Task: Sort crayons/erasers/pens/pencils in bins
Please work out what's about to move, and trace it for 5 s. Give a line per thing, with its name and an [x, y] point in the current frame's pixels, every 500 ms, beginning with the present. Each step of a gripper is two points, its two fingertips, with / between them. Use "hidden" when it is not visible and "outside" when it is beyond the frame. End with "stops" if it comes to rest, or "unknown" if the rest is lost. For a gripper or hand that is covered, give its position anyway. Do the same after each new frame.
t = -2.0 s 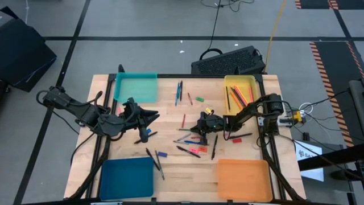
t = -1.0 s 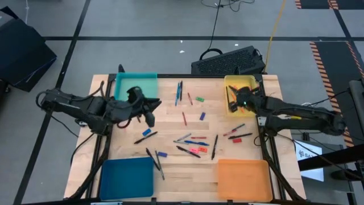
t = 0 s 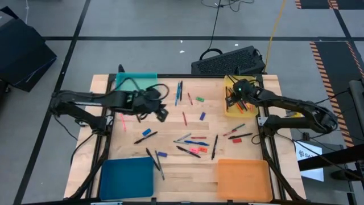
light blue pencil: [177, 95] [177, 95] [177, 95] [177, 95] [177, 95] [177, 95] [177, 95] [178, 94] [179, 93] [183, 100] [188, 106]
black pen: [181, 91] [181, 91] [181, 91] [181, 91] [181, 91] [181, 91] [181, 91] [186, 92] [192, 93] stops
teal crayon: [179, 93] [179, 93] hidden [179, 93] [179, 93] [179, 93] [179, 93] [184, 94] [189, 95] stops
robot's left gripper: [163, 101]/[167, 104] [171, 97]/[178, 101] [173, 97]/[181, 100] [174, 101]/[181, 103] [174, 103]/[179, 105] [173, 101]/[177, 103] [174, 102]/[178, 103] [176, 103]/[177, 103] [175, 98]/[176, 98] [186, 99]/[186, 99] [195, 108]/[196, 108]
robot's right gripper: [231, 94]/[235, 91] [217, 94]/[221, 90] [214, 95]/[217, 91] [214, 97]/[217, 93] [216, 100]/[219, 96] [217, 101]/[219, 96] [216, 101]/[218, 96] [218, 100]/[220, 95] [219, 102]/[221, 96] [210, 104]/[211, 97] [200, 107]/[199, 102]

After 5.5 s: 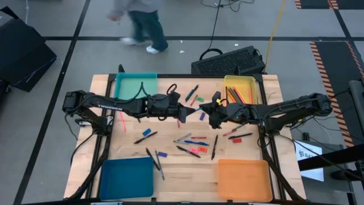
light blue pencil: [192, 113] [210, 99] hidden hidden [238, 98] stops
robot's left gripper: [195, 109]/[195, 109] [186, 93]/[190, 98] [160, 82]/[165, 88] [156, 80]/[161, 85] [163, 80]/[168, 86] [174, 81]/[177, 89] [162, 102]/[166, 110] [144, 122]/[151, 125] [125, 126]/[133, 127] [123, 128]/[131, 126] [120, 125]/[128, 123]
robot's right gripper: [199, 106]/[199, 105] [210, 99]/[210, 98] [235, 92]/[235, 91] [237, 95]/[238, 94] [233, 92]/[238, 89] [221, 95]/[225, 90] [192, 117]/[193, 110] [187, 122]/[188, 116] [187, 123]/[188, 116] [189, 117]/[190, 111] [192, 115]/[193, 109]

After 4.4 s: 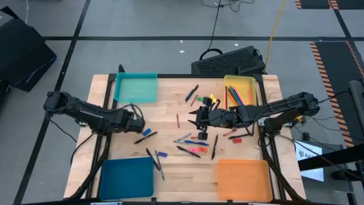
pink pencil: [122, 119] [122, 119] [122, 119] [126, 117] [144, 128] stops
dark blue bin: [127, 179] [127, 179] [127, 179] [127, 179] [127, 179] [127, 179] [127, 179] [125, 172] [124, 166] [127, 171] [130, 175]
black pen: [135, 113] [135, 113] [135, 113] [135, 113] [145, 112] [149, 111] [152, 110] stops
black pen: [146, 137] [146, 137] [146, 137] [146, 137] [150, 143] stops
robot's left gripper: [123, 128]/[132, 127] [121, 126]/[129, 123] [121, 122]/[128, 119] [127, 120]/[128, 120] [144, 131]/[144, 131] [146, 129]/[147, 129] [140, 123]/[147, 124] [141, 122]/[148, 122] [139, 122]/[147, 122] [138, 120]/[146, 120] [139, 116]/[143, 116]
robot's right gripper: [188, 119]/[189, 113] [192, 115]/[193, 109] [193, 116]/[193, 110] [198, 118]/[199, 111] [213, 113]/[214, 107] [210, 116]/[211, 110] [205, 120]/[207, 114] [206, 136]/[206, 130] [208, 141]/[208, 135] stops

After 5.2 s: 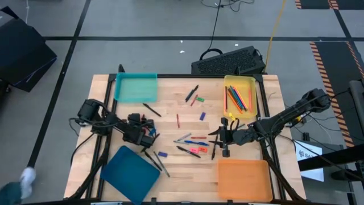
pink pencil: [144, 126] [143, 128] [141, 130] [143, 130] [161, 124] [171, 117] [174, 119] [175, 118] [170, 116] [166, 116] [164, 116]
robot's left gripper: [140, 115]/[144, 115] [141, 115]/[141, 115] [142, 114]/[142, 114] [147, 112]/[147, 112] [168, 107]/[168, 107] [181, 100]/[181, 100] [189, 105]/[189, 105] [188, 108]/[190, 111] [172, 110]/[176, 113] [167, 108]/[171, 112] [164, 111]/[169, 114]

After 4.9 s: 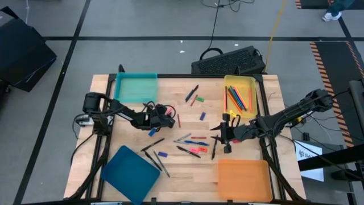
pink pencil: [164, 116] [164, 117] hidden [187, 125] [187, 127] [187, 127] [188, 127] [189, 128] [193, 123] [211, 104] [230, 83]
red crayon: [179, 121] [179, 121] hidden hidden [184, 120] [185, 119] [188, 121] stops
robot's left gripper: [164, 110]/[170, 114] [166, 113]/[167, 114] [180, 111]/[180, 111] [198, 113]/[198, 113] [186, 112]/[186, 112] [166, 113]/[166, 113] [160, 112]/[160, 112] stops
robot's right gripper: [210, 136]/[210, 130] [215, 130]/[215, 124] [222, 126]/[222, 120] [211, 125]/[211, 119] [195, 139]/[193, 133] [188, 130]/[186, 125] [189, 129]/[187, 126] [189, 131]/[189, 130] [188, 132]/[188, 131] [208, 96]/[208, 96] [228, 81]/[228, 81]

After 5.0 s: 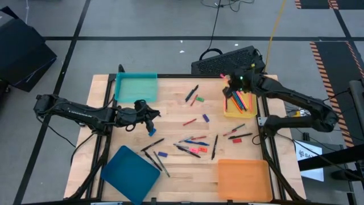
pink pencil: [230, 83] [245, 84] [244, 95] [245, 98] stops
robot's left gripper: [160, 111]/[160, 113] [160, 111]/[160, 113] [159, 109]/[160, 110] [158, 105]/[159, 106] [159, 107]/[160, 108] [161, 111]/[162, 112] [162, 115]/[163, 116] [161, 117]/[161, 119] [160, 119]/[162, 124] stops
robot's right gripper: [228, 81]/[228, 81] [242, 79]/[243, 79] [239, 92]/[241, 91] [224, 87]/[228, 84] [203, 104]/[205, 99] [207, 141]/[206, 135] [228, 150]/[227, 144] [235, 140]/[233, 135] [240, 132]/[238, 128] [208, 135]/[207, 130] [202, 139]/[201, 131]

